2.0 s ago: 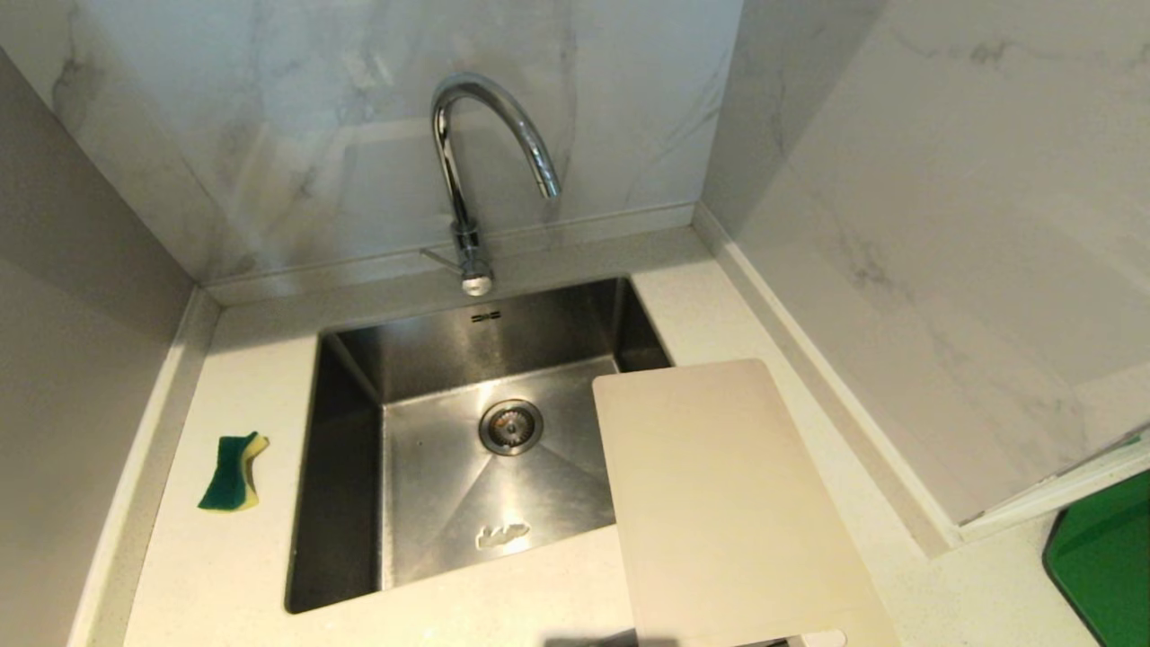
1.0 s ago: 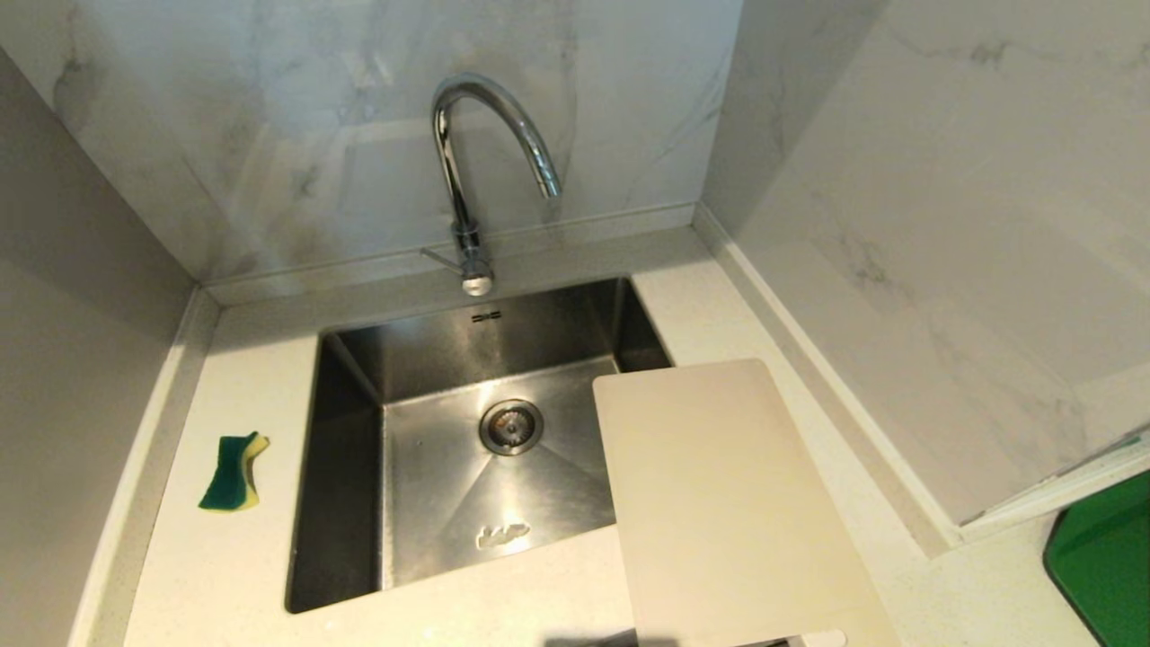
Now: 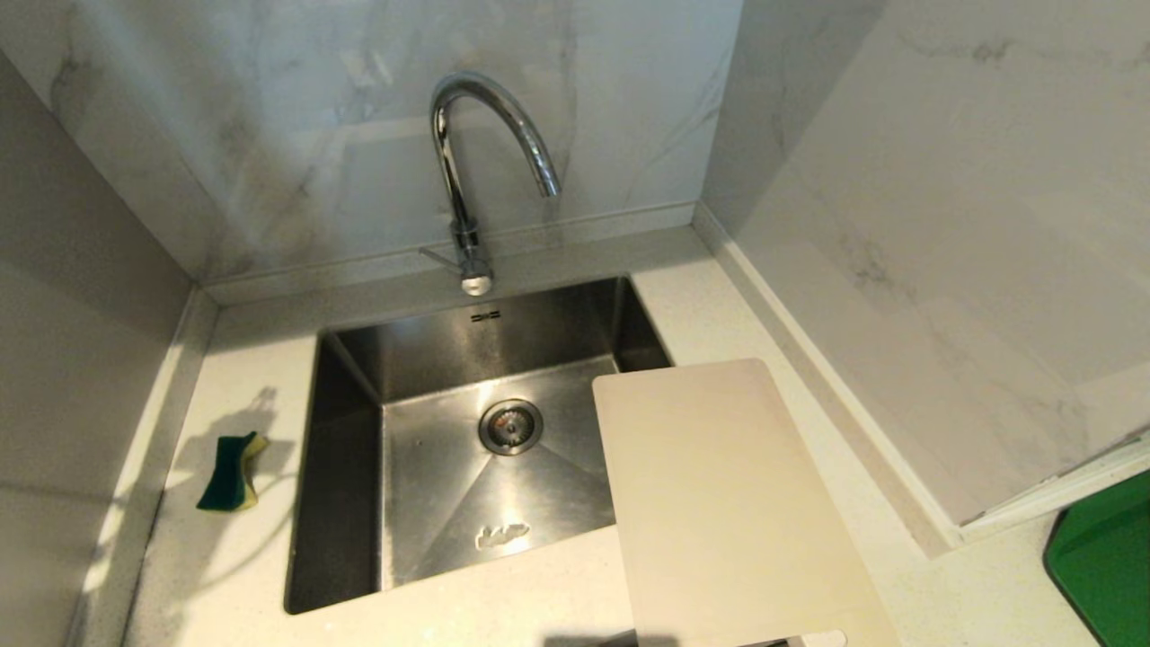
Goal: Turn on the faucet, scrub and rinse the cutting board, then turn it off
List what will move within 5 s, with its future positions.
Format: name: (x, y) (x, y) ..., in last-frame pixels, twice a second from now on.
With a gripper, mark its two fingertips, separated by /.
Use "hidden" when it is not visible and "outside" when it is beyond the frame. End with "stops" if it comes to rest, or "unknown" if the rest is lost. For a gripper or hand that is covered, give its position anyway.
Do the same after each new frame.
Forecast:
robot's left gripper: outside (27, 37)/(30, 37) (234, 132)/(236, 132) (339, 214)/(340, 213) (360, 227)/(371, 219) (370, 253)/(408, 214) (382, 262)/(424, 205) (393, 293)/(439, 234) (400, 310)/(446, 253) (401, 321)/(447, 267) (386, 326)/(432, 272)

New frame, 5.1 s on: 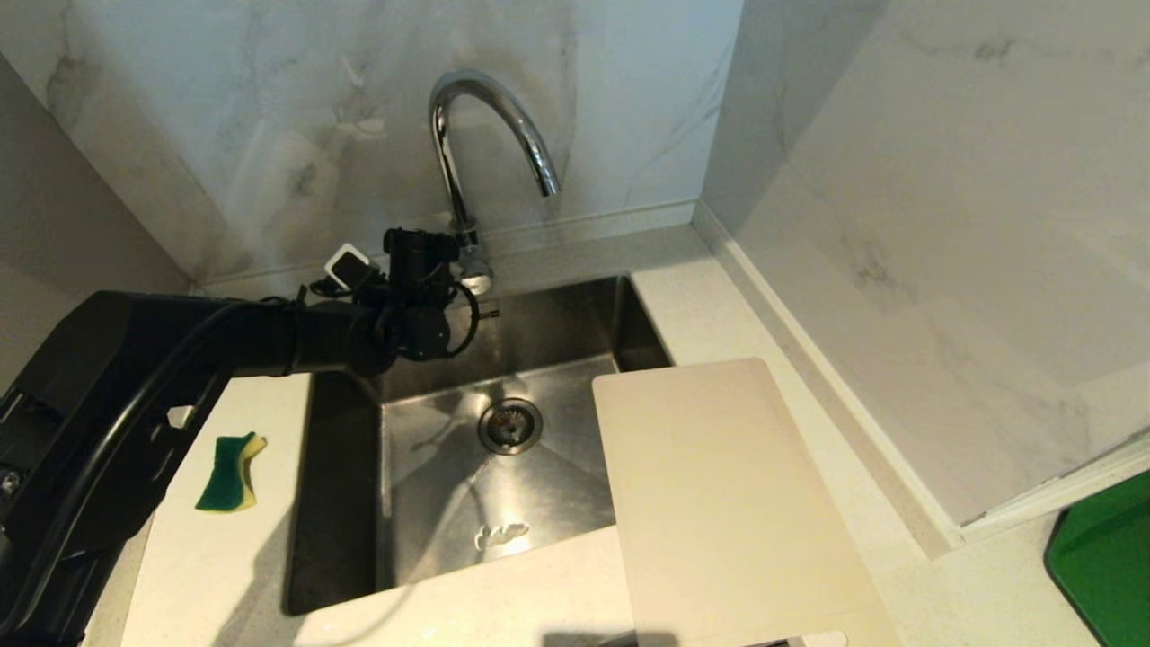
robot's left gripper: (386, 326)/(432, 272) (382, 335)/(428, 281) (382, 356)/(426, 298) (391, 338)/(434, 277) (393, 302)/(432, 237) (395, 287)/(444, 232) (391, 289)/(442, 237) (380, 301)/(430, 251) (375, 305)/(425, 255) (372, 316)/(425, 266) (377, 326)/(429, 273)

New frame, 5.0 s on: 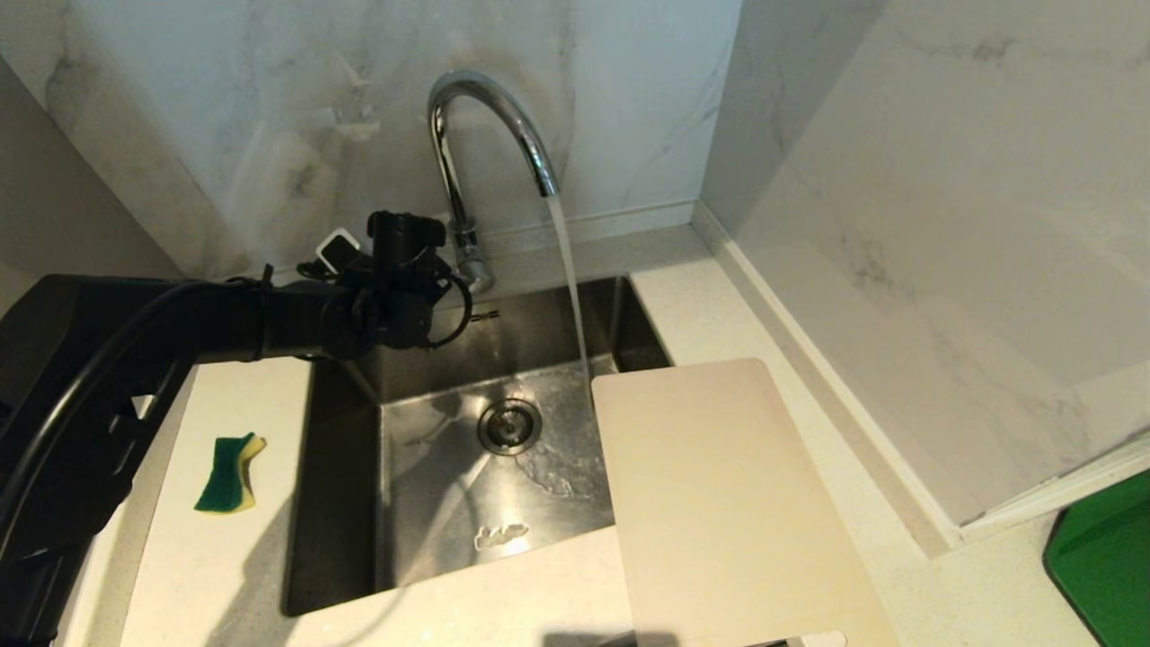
robot's left gripper: (377, 326)/(429, 273) (384, 316)/(435, 262) (375, 273)/(429, 214) (342, 260)/(410, 204) (255, 242)/(330, 203) (183, 307)/(185, 306) (150, 457)/(153, 457) (163, 494)/(190, 484) (148, 516)/(219, 485) (160, 519)/(241, 483) (158, 516)/(241, 475)

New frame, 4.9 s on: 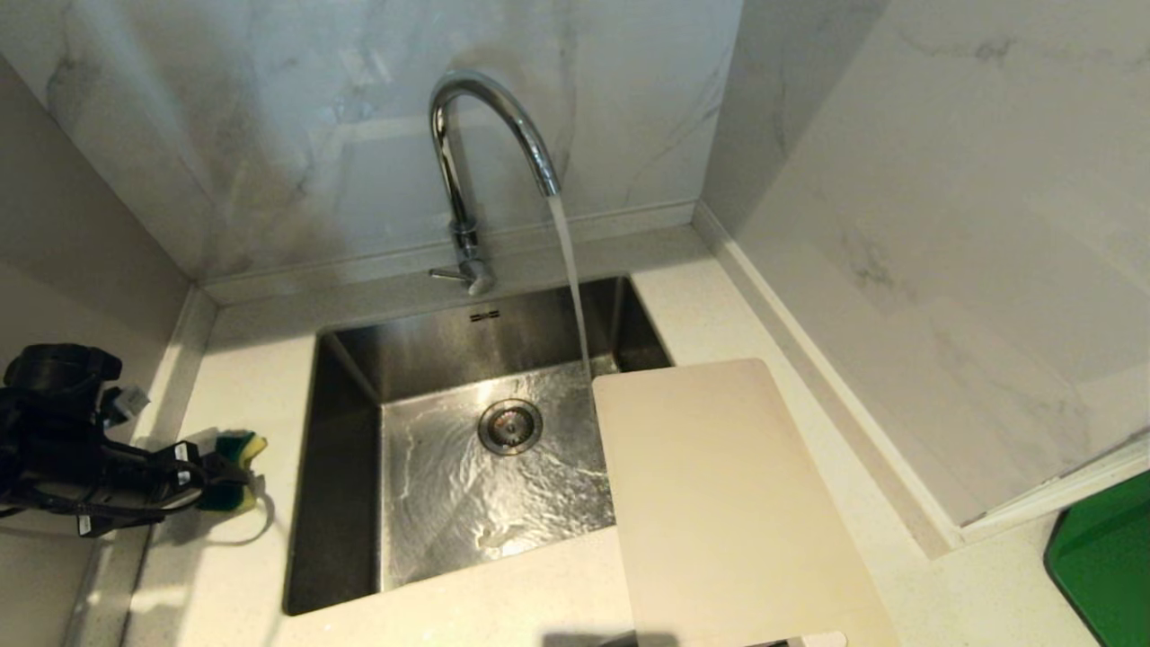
green and yellow sponge: (232, 473) (232, 473) (218, 479) (212, 477) (196, 449) (190, 426) (185, 405) (188, 392) (192, 393) stops
robot's left gripper: (158, 521)/(242, 481) (160, 511)/(241, 471) (192, 501)/(213, 491) (199, 491)/(201, 490) (178, 466)/(180, 465) (172, 440)/(174, 440) (173, 418)/(175, 417) (175, 407)/(177, 407) stops

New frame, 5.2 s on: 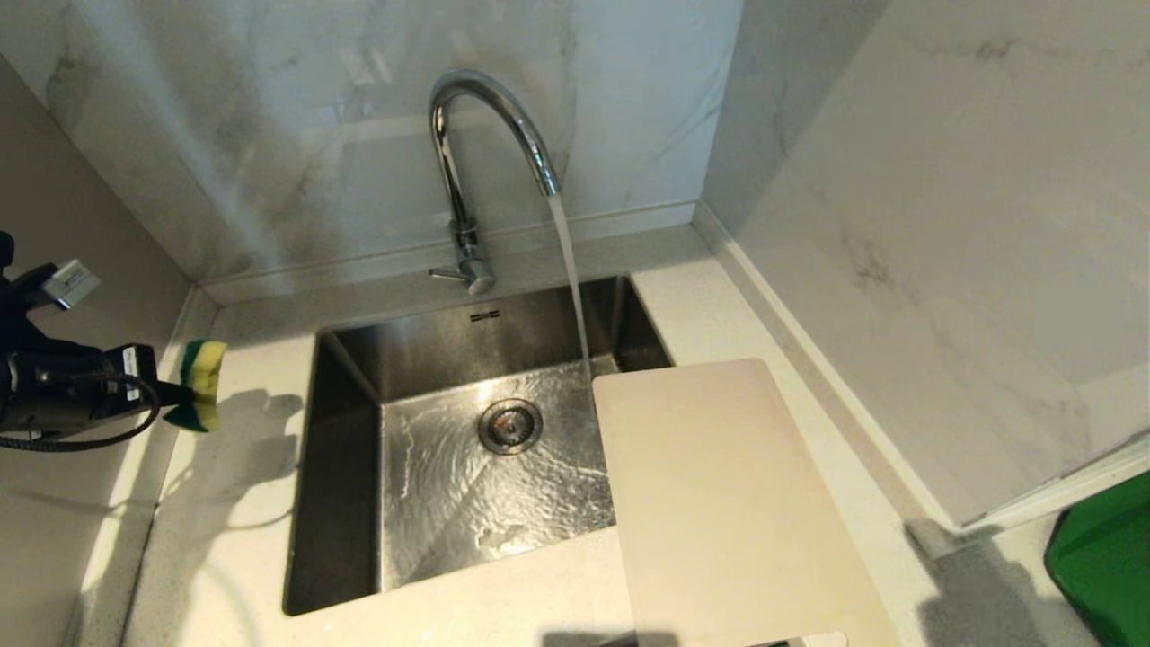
green and yellow sponge: (196, 385) (202, 383) (214, 379) (226, 381) (226, 384) (228, 387) (227, 389) stops
robot's left gripper: (183, 401)/(184, 401) (187, 399)/(188, 398) (200, 394)/(201, 393) (212, 394)/(213, 393) (213, 397)/(214, 397) (214, 400)/(216, 399) (215, 404)/(217, 404) stops
robot's right gripper: outside (1007, 467)/(1033, 437) outside/(933, 536) outside/(887, 609) outside outside outside outside outside outside outside

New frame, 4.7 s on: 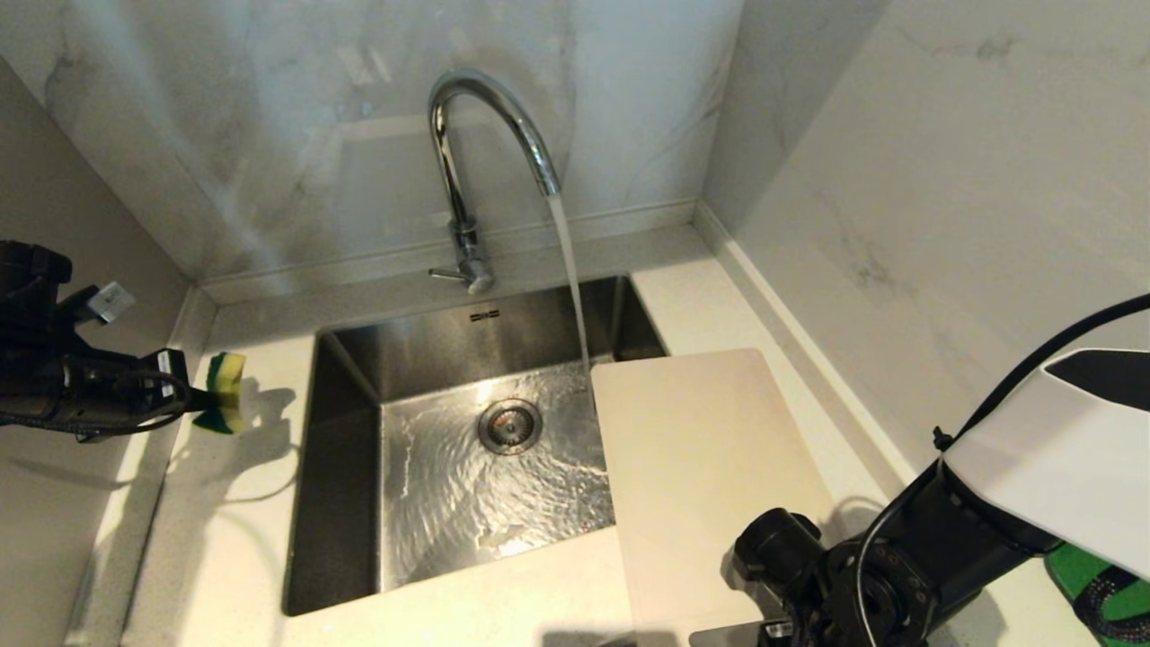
green and yellow sponge: (221, 394) (221, 393) (219, 392) (228, 363) (230, 343) (225, 335) (219, 329) (213, 324) (207, 318) stops
beige cutting board: (722, 503) (725, 510) (737, 525) (745, 516) (769, 510) (796, 510) (809, 496) (820, 481) (832, 465) (834, 405) (788, 363)
robot's left gripper: (208, 407)/(210, 406) (208, 409)/(210, 408) (208, 406)/(209, 406) (215, 378)/(216, 377) (216, 360)/(217, 360) (210, 352)/(211, 351) (205, 347)/(206, 347) (198, 342)/(199, 341) (193, 336)/(194, 336) stops
robot's right gripper: outside outside outside outside outside outside/(869, 640) (897, 622)/(890, 603) (910, 570)/(904, 555) (916, 523)/(911, 511) (919, 456)/(914, 445) (904, 402)/(900, 390)

